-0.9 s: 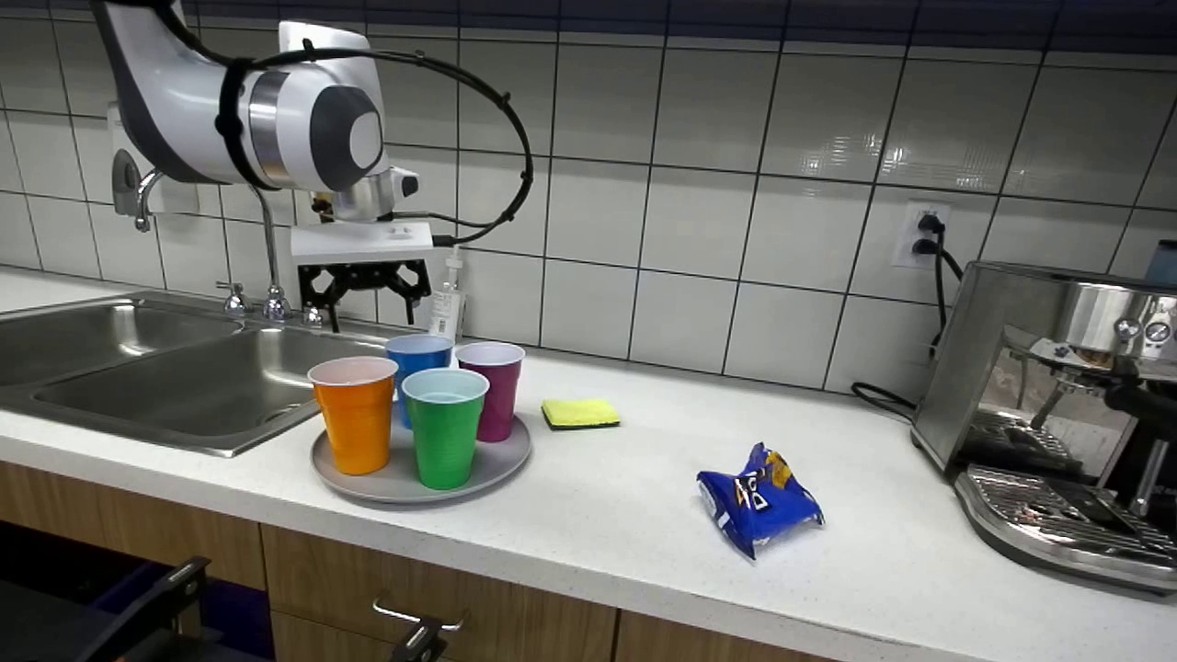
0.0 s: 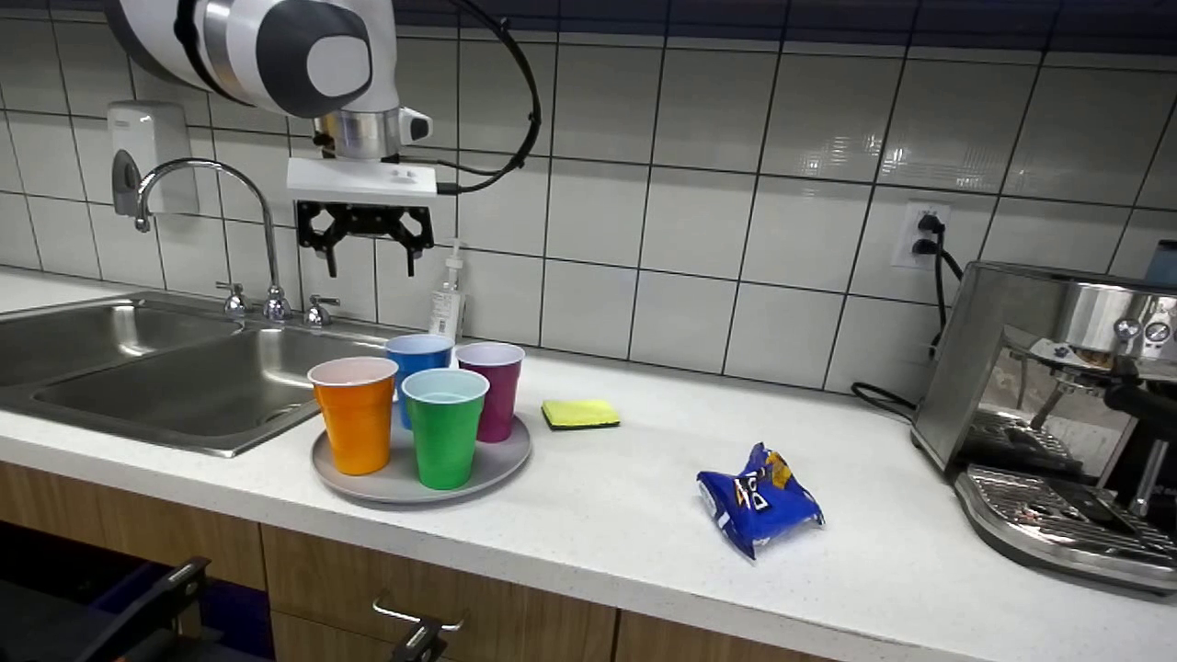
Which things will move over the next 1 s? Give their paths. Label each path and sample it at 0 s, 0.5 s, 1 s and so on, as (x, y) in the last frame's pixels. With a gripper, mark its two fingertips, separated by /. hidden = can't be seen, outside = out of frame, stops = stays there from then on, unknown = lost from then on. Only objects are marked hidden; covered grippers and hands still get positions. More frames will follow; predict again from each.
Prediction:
gripper: (408, 271)/(338, 273) (421, 259)/(347, 261) (442, 267)/(364, 274)

